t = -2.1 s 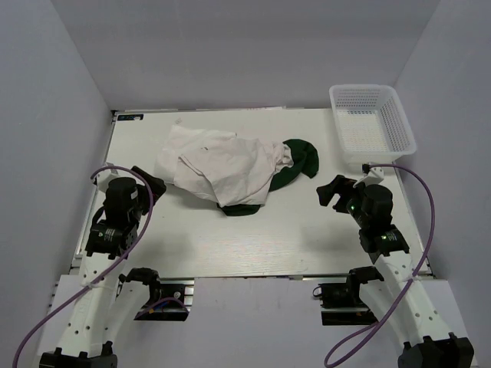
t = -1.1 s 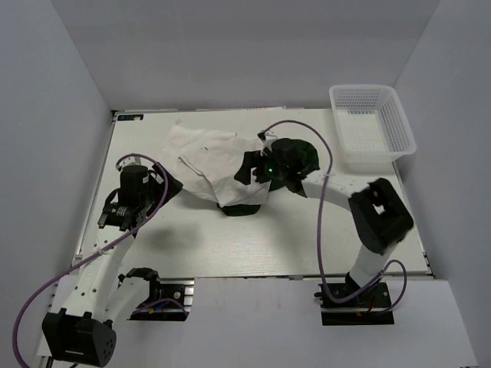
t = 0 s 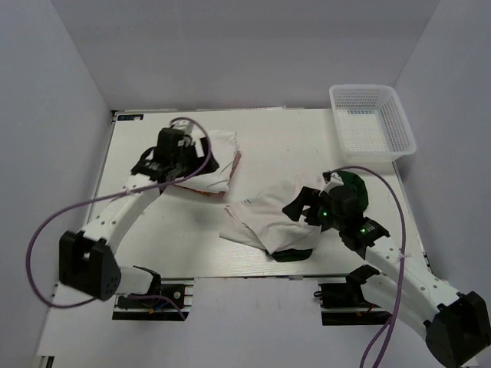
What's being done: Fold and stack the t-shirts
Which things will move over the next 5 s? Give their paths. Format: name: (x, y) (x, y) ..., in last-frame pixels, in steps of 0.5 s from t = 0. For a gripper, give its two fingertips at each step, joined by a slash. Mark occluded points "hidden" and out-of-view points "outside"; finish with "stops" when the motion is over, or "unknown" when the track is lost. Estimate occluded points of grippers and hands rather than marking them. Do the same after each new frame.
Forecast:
stack of folded shirts, white on top: (197, 159) (196, 159) (187, 154) (161, 139) (147, 123) stops
robot's left gripper: (195, 170)/(219, 165) (205, 168)/(228, 177) (195, 164)/(218, 171) (166, 145)/(188, 145) (156, 128)/(177, 130) (162, 118)/(186, 116) (203, 202)/(224, 196) (210, 236)/(227, 231) (228, 232)/(228, 232) (222, 222)/(222, 222) (220, 224)/(220, 224)
robot's right gripper: (283, 209)/(302, 211) (275, 221)/(292, 223) (271, 220)/(287, 222) (271, 220)/(286, 222) (273, 200)/(290, 201) (277, 199)/(295, 200) (294, 217)/(315, 220) (289, 235)/(308, 236) (282, 230)/(300, 232) (272, 231)/(290, 225) (243, 237)/(262, 223)

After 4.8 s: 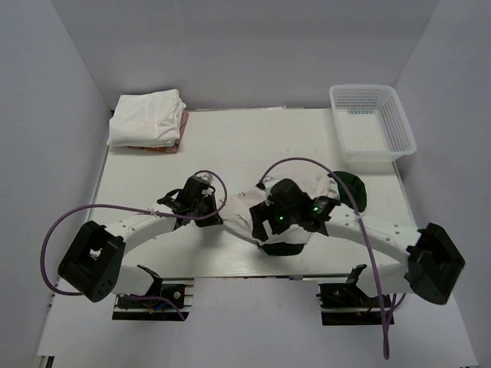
white Charlie Brown t-shirt with green sleeves: (289, 210) (289, 210) (283, 213) (273, 200) (259, 176) (244, 161) (246, 184) (251, 211) (257, 199) stops
robot's left gripper: (222, 222)/(222, 222) (219, 222)/(219, 222) (211, 223)/(211, 223) (199, 222)/(199, 222) (186, 127)/(186, 127) (92, 80)/(92, 80) (79, 64)/(79, 64) (189, 94)/(189, 94) (203, 106)/(209, 105) (201, 112)/(223, 109) (192, 165)/(215, 158)
robot's right gripper: (254, 235)/(272, 223) (252, 237)/(271, 223) (266, 226)/(274, 222) (281, 229)/(281, 229) (300, 140)/(300, 140) (403, 92)/(403, 92) (420, 104)/(420, 104) (313, 100)/(313, 100) (299, 98)/(299, 98) (292, 114)/(314, 108) (277, 145)/(297, 139)

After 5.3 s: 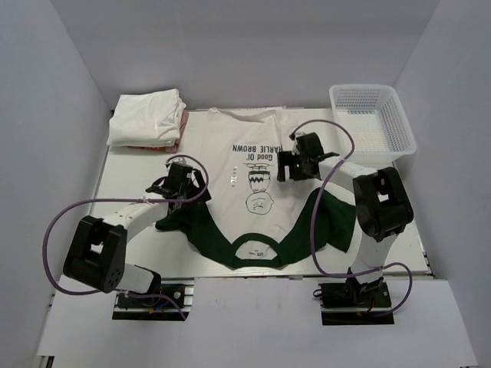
white Charlie Brown t-shirt with green sleeves: (257, 197) (261, 196) (268, 202) (265, 200) (265, 200) (260, 190) (251, 177) (247, 175) (247, 175) (250, 171) (254, 167)
robot's left gripper: (186, 205)/(208, 197) (187, 175)/(208, 166) (234, 125)/(253, 119) (220, 120)/(242, 116) (215, 173)/(237, 172) (208, 167)/(230, 165) (188, 138)/(209, 134) (191, 184)/(213, 176) (189, 256)/(210, 245) (208, 245)/(208, 245) (199, 212)/(199, 212)
robot's right gripper: (278, 178)/(299, 176) (277, 214)/(297, 213) (244, 272)/(257, 255) (245, 222)/(265, 212) (297, 200)/(320, 204) (294, 198)/(316, 202) (277, 189)/(298, 191) (296, 176)/(318, 180) (320, 201)/(341, 211) (325, 208)/(327, 209) (334, 190)/(334, 190)

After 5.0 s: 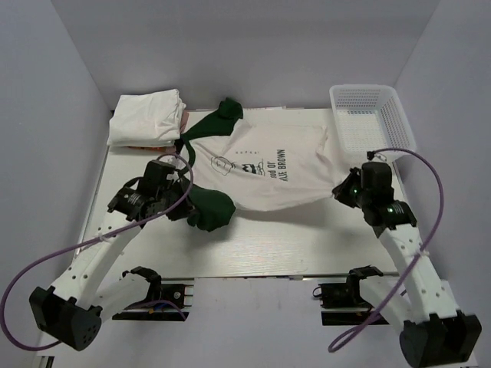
white Charlie Brown t-shirt with green sleeves: (254, 166) (254, 189) (254, 189) (254, 189) (252, 181) (250, 172) stops
robot's left gripper: (199, 212)/(199, 212) (176, 254)/(202, 243) (202, 189)/(226, 181) (215, 144)/(237, 141) (208, 133)/(229, 130) (209, 120)/(228, 117) (190, 144)/(212, 136) (175, 247)/(195, 230) (176, 265)/(189, 247) (178, 251)/(178, 251) (179, 246)/(179, 246)
robot's right gripper: (334, 190)/(334, 190) (328, 224)/(352, 236) (301, 194)/(324, 199) (285, 158)/(307, 162) (282, 148)/(303, 151) (281, 136)/(300, 137) (285, 150)/(308, 150) (294, 185)/(315, 190) (297, 188)/(318, 195) (309, 211)/(331, 220) (313, 223)/(335, 233)

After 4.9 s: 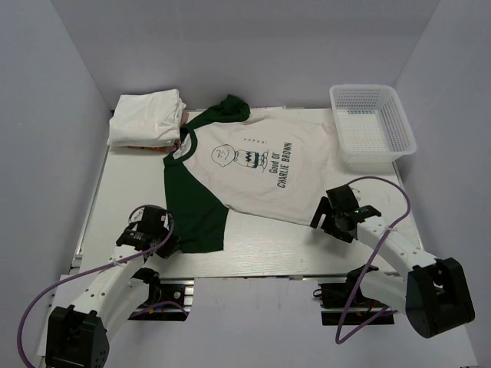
white Charlie Brown t-shirt with green sleeves: (249, 171) (249, 172) (252, 178) (254, 176) (253, 164) (253, 157) (253, 155) (253, 155) (252, 156) (246, 175) (242, 209)
robot's left gripper: (179, 246)/(179, 246) (181, 245)/(181, 245) (190, 261)/(190, 261) (202, 215)/(202, 215) (216, 141)/(216, 141) (221, 111)/(221, 111) (209, 99)/(227, 94) (199, 142)/(218, 136) (191, 163)/(210, 156) (186, 179)/(205, 170) (180, 236)/(198, 220)
robot's right gripper: (314, 225)/(336, 235) (320, 218)/(327, 221) (330, 231)/(330, 231) (324, 226)/(324, 226) (326, 193)/(326, 193) (332, 177)/(333, 178) (321, 168)/(338, 176) (302, 184)/(323, 192) (309, 189)/(330, 197) (311, 191)/(330, 197) (316, 228)/(336, 239)

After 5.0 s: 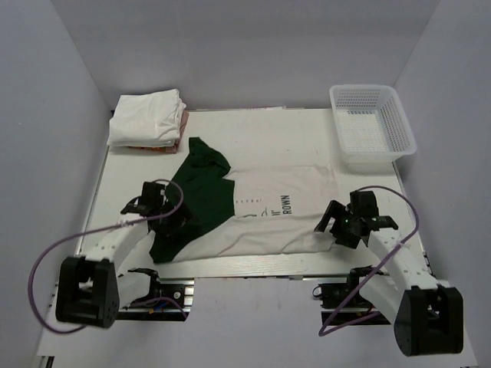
robot's left gripper: (180, 236)/(198, 220) (167, 204)/(187, 187) (183, 168)/(204, 156) (199, 160)/(199, 160) (214, 135)/(229, 131) (196, 136)/(218, 131) (195, 140)/(210, 136) (197, 142)/(202, 141) (198, 142)/(198, 142) (196, 129)/(196, 129) (191, 128)/(213, 125)
robot's right gripper: (316, 228)/(336, 239) (319, 200)/(340, 209) (315, 191)/(337, 198) (316, 188)/(338, 196) (314, 190)/(336, 197) (314, 186)/(336, 193) (316, 178)/(339, 185) (317, 178)/(339, 185) (316, 175)/(339, 182) stops

